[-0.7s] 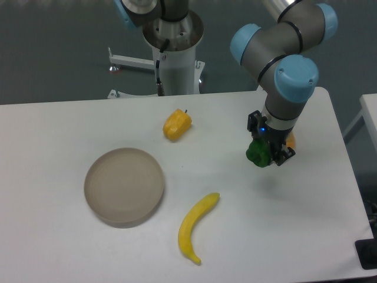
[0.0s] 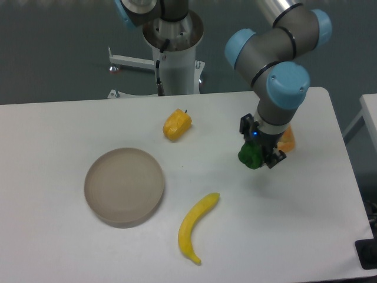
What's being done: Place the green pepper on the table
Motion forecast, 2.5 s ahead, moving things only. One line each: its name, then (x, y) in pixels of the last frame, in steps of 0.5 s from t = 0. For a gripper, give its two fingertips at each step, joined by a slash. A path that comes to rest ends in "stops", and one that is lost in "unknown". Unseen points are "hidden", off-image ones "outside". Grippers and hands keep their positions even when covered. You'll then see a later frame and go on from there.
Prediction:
green pepper: (255, 155) (243, 157) (230, 160) stops
robot gripper: (246, 143)/(265, 164) (231, 145)/(251, 168) (217, 147)/(238, 172) (225, 144)/(247, 171) (238, 140)/(260, 167) (251, 136)/(273, 164)

